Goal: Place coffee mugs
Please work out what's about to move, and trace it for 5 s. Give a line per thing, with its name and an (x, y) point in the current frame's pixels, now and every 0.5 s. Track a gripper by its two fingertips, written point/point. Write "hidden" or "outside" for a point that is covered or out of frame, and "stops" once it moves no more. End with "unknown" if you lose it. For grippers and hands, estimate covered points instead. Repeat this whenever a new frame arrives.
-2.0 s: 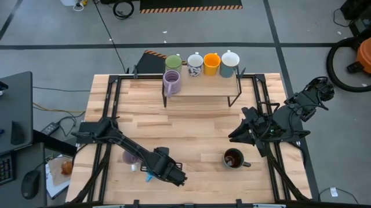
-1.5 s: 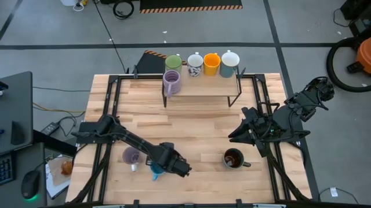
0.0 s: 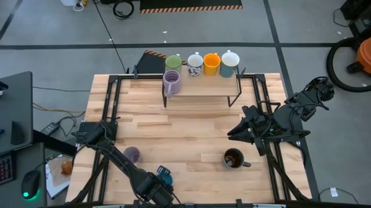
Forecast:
blue mug: (165, 179) (164, 179) (163, 176) (163, 176) (165, 176) (177, 159) (185, 142) hidden hidden (173, 165) (173, 166)
robot's left gripper: (159, 187)/(158, 190) (161, 191)/(162, 198) (168, 188)/(170, 193) (167, 187)/(169, 192) (166, 190)/(166, 191) (173, 173)/(173, 173) (185, 150)/(184, 150) (180, 164)/(180, 164) (176, 173)/(175, 173) (174, 174)/(174, 175) (173, 174)/(173, 179)

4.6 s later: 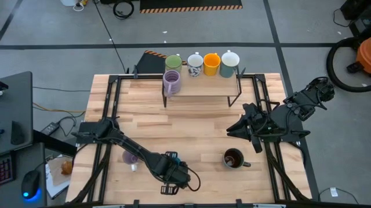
blue mug: (173, 165) (173, 166) (173, 166) (173, 167) (172, 168) (170, 169) (168, 173) (169, 178) stops
robot's left gripper: (173, 175)/(173, 176) (173, 174)/(173, 179) (175, 165)/(175, 170) (180, 150)/(180, 153) (180, 155)/(179, 156) (168, 157)/(169, 159) (155, 167)/(155, 169) (159, 188)/(159, 189) (168, 197)/(169, 198) (169, 196)/(169, 197) (167, 182)/(167, 185)
robot's right gripper: (227, 134)/(227, 131) (228, 136)/(227, 132) (228, 136)/(227, 132) (223, 140)/(223, 136) stops

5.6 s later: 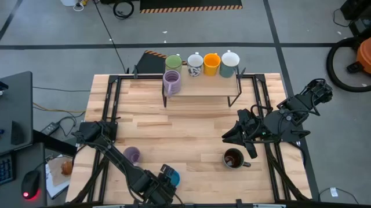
blue mug: (171, 179) (174, 175) (177, 171) (185, 144) (194, 112) (193, 90) (191, 84) (191, 84) (191, 83) stops
robot's left gripper: (168, 184)/(165, 190) (169, 184)/(166, 189) (173, 182)/(173, 182) (187, 150)/(186, 151) (192, 114)/(192, 114) (191, 93)/(191, 93) (189, 88)/(189, 88) (188, 89)/(188, 90) (189, 86)/(189, 87) (189, 84)/(188, 85) (190, 81)/(189, 84)
robot's right gripper: (223, 141)/(222, 138) (222, 140)/(222, 137) (222, 140)/(222, 137) (225, 140)/(225, 136) (226, 134)/(226, 130) (224, 127)/(224, 124) (222, 123)/(223, 120) stops

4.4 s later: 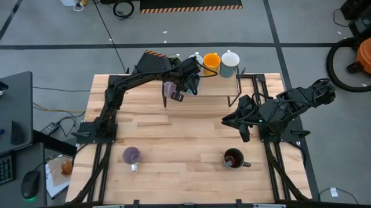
robot's left gripper: (189, 84)/(188, 86) (190, 81)/(189, 84) (191, 79)/(190, 82) (195, 106)/(195, 109) (192, 146)/(192, 148) (188, 159)/(188, 161) (186, 160)/(186, 162) (181, 164)/(181, 165) (179, 158)/(179, 160) (180, 158)/(180, 159) (184, 158)/(184, 160)
robot's right gripper: (222, 123)/(222, 120) (222, 123)/(222, 120) (222, 123)/(222, 120) (229, 136)/(229, 132) (238, 150)/(238, 146) (242, 161)/(242, 157) (243, 165)/(243, 161) (248, 161)/(250, 158) (245, 166)/(247, 163) (235, 178)/(237, 175) (241, 174)/(241, 172)

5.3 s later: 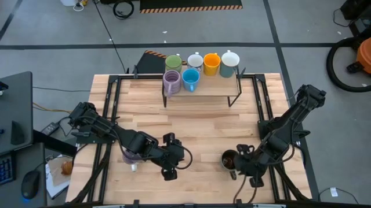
dark grey mug: (231, 161) (231, 161) (230, 161) (230, 161) (226, 154) (218, 143) (212, 110) (212, 87) (212, 83) stops
robot's left gripper: (184, 157)/(184, 159) (184, 156)/(184, 158) (185, 155)/(185, 156) (184, 155)/(185, 157) (185, 156)/(185, 157) (192, 157)/(192, 158) (193, 145)/(193, 146) (175, 123)/(175, 124) (171, 113)/(171, 114) (170, 109)/(170, 110) (170, 109)/(170, 110)
robot's right gripper: (238, 174)/(237, 171) (241, 176)/(236, 168) (239, 175)/(235, 167) (235, 172)/(232, 168) (235, 170)/(234, 168) (224, 152)/(223, 150) (217, 120)/(216, 119) (215, 96)/(215, 94) (215, 90)/(215, 89) stops

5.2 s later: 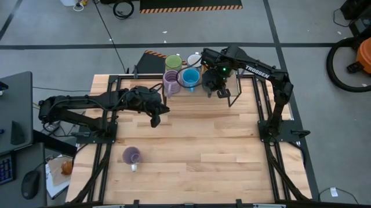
robot's left gripper: (170, 109)/(170, 110) (169, 111)/(170, 112) (169, 111)/(169, 112) (169, 111)/(169, 112) (168, 112)/(168, 113) (165, 108)/(166, 110) (154, 117)/(154, 118) (147, 126)/(148, 130) (148, 124)/(149, 127) (151, 123)/(151, 126) (148, 130)/(149, 133)
robot's right gripper: (214, 91)/(213, 89) (213, 91)/(212, 88) (213, 91)/(212, 87) (213, 91)/(212, 87) (213, 90)/(212, 85) (213, 87)/(212, 82) (212, 87)/(211, 81) (211, 86)/(210, 80) (212, 87)/(211, 80) (214, 83)/(213, 75) (217, 83)/(217, 75)

